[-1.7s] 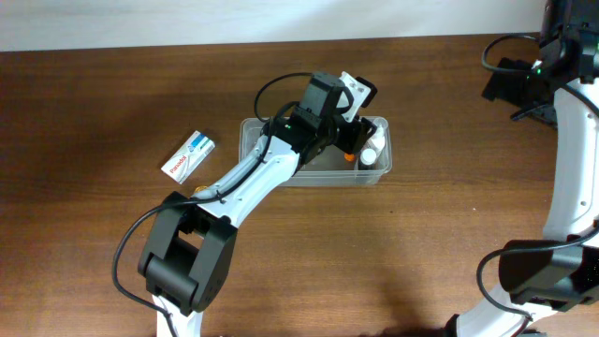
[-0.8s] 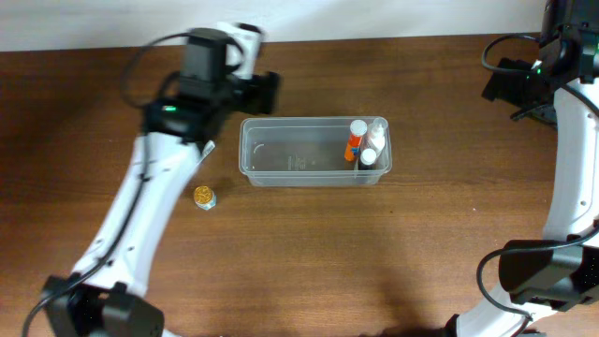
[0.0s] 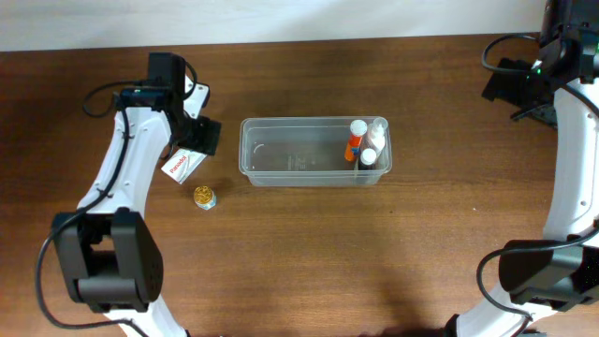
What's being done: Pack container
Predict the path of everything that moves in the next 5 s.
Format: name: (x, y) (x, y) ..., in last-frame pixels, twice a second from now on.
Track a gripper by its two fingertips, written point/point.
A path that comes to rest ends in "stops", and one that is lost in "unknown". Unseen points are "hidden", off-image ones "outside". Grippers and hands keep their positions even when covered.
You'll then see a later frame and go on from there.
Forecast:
white Panadol box: (188, 156) (188, 156) (188, 156) (188, 157) (187, 157) (206, 114) (278, 146) (299, 164) stops
robot's left gripper: (173, 134)/(213, 144) (162, 151)/(199, 161) (167, 147)/(202, 160) (178, 156)/(198, 164) (181, 156)/(197, 162) (204, 112)/(221, 118) (275, 108)/(287, 126) (294, 118)/(303, 137) (286, 114)/(299, 131) (209, 104)/(238, 110) (180, 138)/(209, 139)

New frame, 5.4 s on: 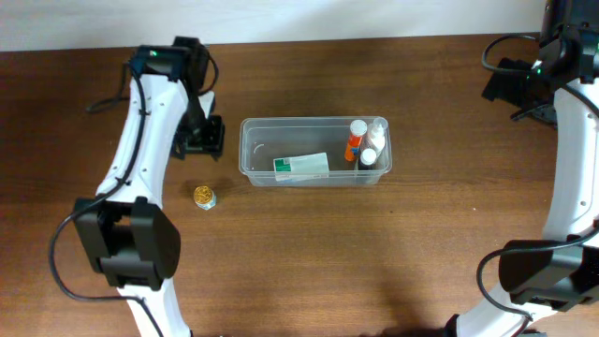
robot's left gripper: (190, 158)/(219, 158) (197, 187)/(227, 186) (187, 196)/(219, 191) (192, 197)/(210, 194) (190, 202)/(211, 199) (189, 204)/(213, 201) (195, 204)/(209, 203) (195, 157)/(211, 157) (256, 117)/(269, 127) (273, 141)/(283, 154) (266, 143)/(273, 157)

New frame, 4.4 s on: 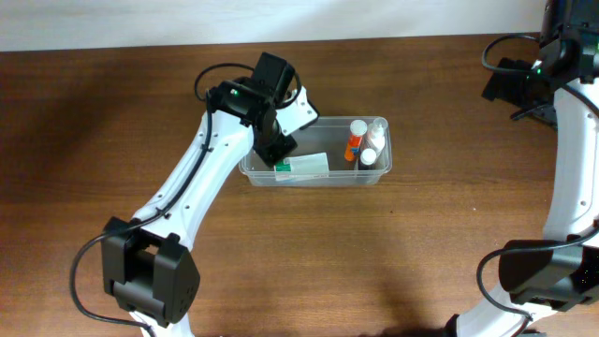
robot's left gripper: (273, 139)/(284, 152) (268, 145)/(276, 159) (259, 139)/(266, 153) (264, 150)/(270, 164) (265, 150)/(269, 164) (261, 148)/(263, 163) (261, 144)/(263, 165) (262, 137)/(265, 166) (266, 126)/(270, 155) (268, 93)/(277, 137) (186, 21)/(241, 57)

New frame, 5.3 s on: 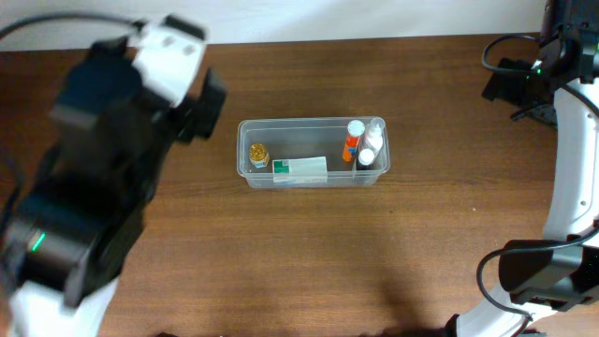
robot's left gripper: (126, 50)/(202, 75) (116, 169)/(186, 165) (169, 174)/(228, 174) (183, 164)/(235, 163) (179, 170)/(227, 161) (152, 196)/(200, 185) (151, 205)/(198, 198) (147, 217)/(193, 208) (140, 222)/(185, 210) stops

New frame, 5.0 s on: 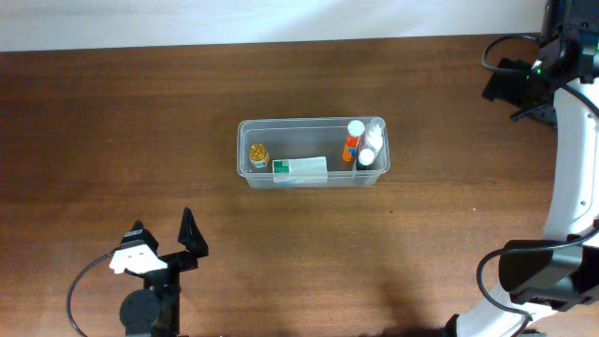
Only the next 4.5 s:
robot's right gripper: (495, 95)/(546, 118) (492, 66)/(547, 87) (489, 65)/(549, 82) (452, 167)/(502, 175) (436, 188)/(483, 190) (421, 201)/(465, 203) stops

